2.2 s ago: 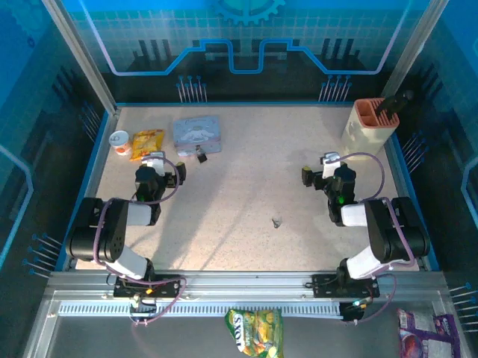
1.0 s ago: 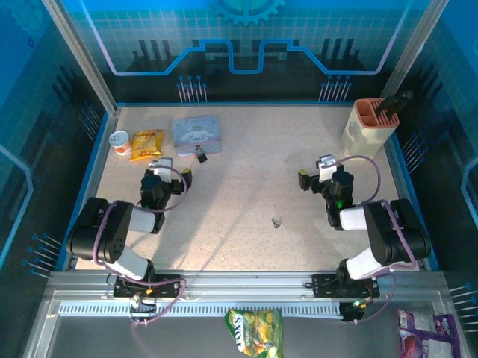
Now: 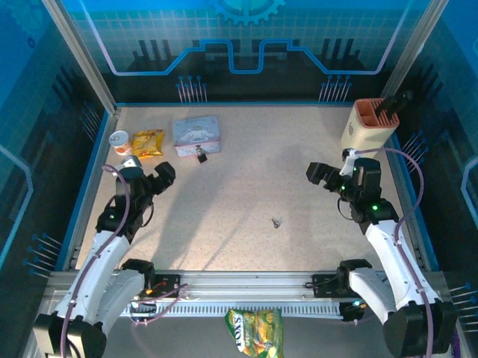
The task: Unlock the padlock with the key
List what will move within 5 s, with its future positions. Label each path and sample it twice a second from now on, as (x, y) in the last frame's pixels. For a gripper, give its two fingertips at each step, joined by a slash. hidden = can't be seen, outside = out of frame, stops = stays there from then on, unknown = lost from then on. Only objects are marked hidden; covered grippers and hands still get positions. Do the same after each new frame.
small silver key: (276, 222) (276, 222) hidden hidden hidden hidden hidden hidden hidden (249, 190) (250, 187)
robot's left gripper: (145, 182)/(167, 167) (201, 202)/(222, 199) (202, 208)/(223, 206) (196, 205)/(216, 201) (195, 206)/(216, 201) (213, 200)/(232, 197) (242, 189)/(252, 191) (251, 194)/(254, 195) (254, 194)/(254, 194) (244, 180)/(244, 180) (252, 180)/(252, 179)
robot's right gripper: (311, 166)/(333, 173) (270, 206)/(292, 207) (271, 225)/(283, 225) (273, 225)/(280, 225) (275, 221)/(275, 221) (267, 206)/(267, 206) (257, 200)/(257, 199) (253, 203)/(254, 203) (253, 205)/(258, 201) (255, 194)/(265, 192) (258, 186)/(262, 185)

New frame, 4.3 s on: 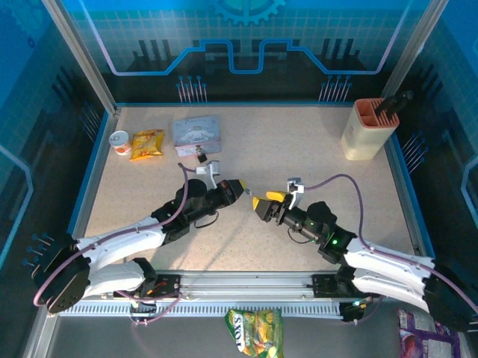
small silver key: (248, 191) (250, 188) (251, 185) (252, 184) (252, 184) (252, 183) (252, 183) (259, 184) (271, 187) (277, 193) (277, 195)
robot's left gripper: (245, 183)/(245, 183) (249, 181)/(249, 181) (254, 177)/(254, 177) (253, 178)/(254, 177) (253, 177)/(253, 177) (251, 174)/(251, 174) (253, 173)/(253, 173) (240, 180)/(250, 176) (196, 169)/(217, 167) (192, 165)/(209, 162) (193, 156)/(209, 153)
robot's right gripper: (256, 198)/(267, 193) (261, 186)/(266, 185) (253, 187)/(255, 187) (255, 186)/(255, 186) (255, 184)/(255, 184) (255, 184)/(256, 184) (256, 183)/(256, 184) (260, 184)/(260, 184) (276, 192)/(277, 192) (281, 197)/(281, 197) (281, 199)/(281, 199)

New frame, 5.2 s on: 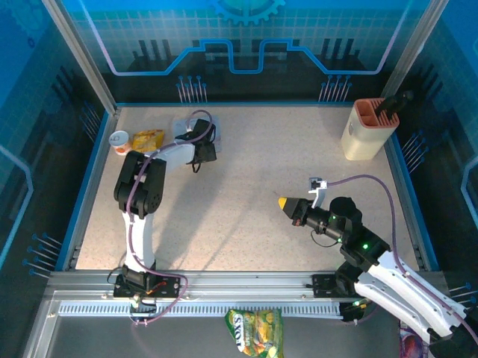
small silver key: (277, 195) (279, 197) (280, 198) (283, 199) (286, 200) (284, 202) (283, 204) (283, 204) (281, 204) (276, 211) (271, 214)
blue and pink tin box: (197, 136) (202, 142) (206, 149) (224, 164) (235, 174) (236, 175) (236, 174) (237, 173) (238, 173) (239, 177) (240, 179)
robot's left gripper: (193, 157)/(208, 155) (196, 156)/(203, 155) (199, 161)/(206, 161) (223, 188)/(230, 188) (228, 201)/(240, 201) (213, 206)/(228, 206) (224, 199)/(235, 199) (230, 194)/(237, 194) (236, 195)/(239, 195) (238, 198)/(240, 198) (240, 201)/(241, 200)
robot's right gripper: (281, 199)/(281, 199) (281, 201)/(281, 201) (282, 201)/(282, 201) (287, 204)/(287, 204) (289, 204)/(289, 204) (288, 207)/(288, 207) (287, 208)/(287, 208) (287, 209)/(287, 209) (285, 208)/(285, 208) (280, 214)/(280, 214) (274, 221)/(274, 222)

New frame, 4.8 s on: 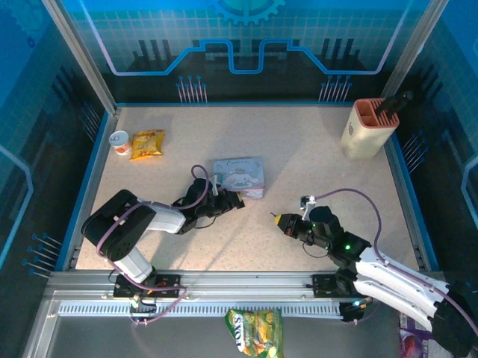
small silver key: (273, 215) (269, 213) (264, 211) (264, 208) (264, 206) stops
small black padlock: (241, 200) (246, 200) (251, 201) (252, 199) (253, 198) stops
blue and pink tin box: (239, 179) (242, 179) (245, 180) (246, 180) (247, 180) (248, 180) (248, 180) stops
robot's left gripper: (239, 199)/(240, 198) (244, 198)/(245, 197) (250, 198)/(250, 197) (250, 198)/(251, 197) (252, 195)/(252, 194) stops
robot's right gripper: (277, 219)/(277, 219) (272, 220)/(272, 220) (267, 215)/(267, 215) (268, 212)/(268, 212) (266, 210)/(266, 210) stops

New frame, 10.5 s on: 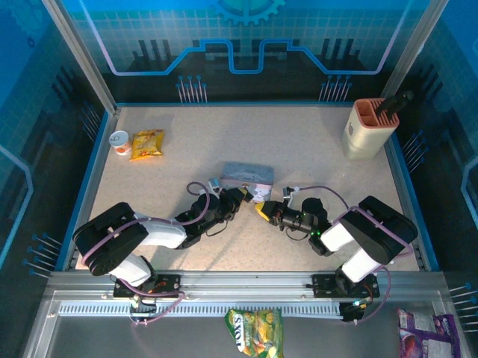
small silver key: (254, 203) (255, 203) (256, 201) (258, 201) (260, 200) (261, 203) (262, 205) (265, 205) (273, 209) (281, 213) (270, 220)
small black padlock: (247, 195) (248, 195) (250, 194) (252, 193) (253, 194) (256, 196) (259, 196) (261, 196) (259, 201) (256, 206) (257, 206)
blue and pink tin box: (247, 182) (247, 182) (249, 182) (249, 183) (250, 183) (251, 183) (255, 182) stops
robot's left gripper: (246, 194)/(246, 193) (247, 194)/(247, 194) (249, 193)/(249, 192) (251, 193)/(251, 192) (251, 192)/(252, 191) (255, 195)/(256, 194) (257, 198)/(258, 196) (263, 202)/(264, 201) (262, 207)/(264, 204) (248, 210)/(258, 211) (254, 210)/(264, 212)
robot's right gripper: (257, 206)/(257, 206) (257, 206)/(257, 206) (258, 206)/(258, 206) (261, 204)/(261, 204) (261, 204)/(261, 204) (261, 208)/(261, 208) (260, 211)/(260, 211) (261, 208)/(261, 208) (271, 207)/(271, 207) (280, 219)/(280, 219) (268, 228)/(268, 228)

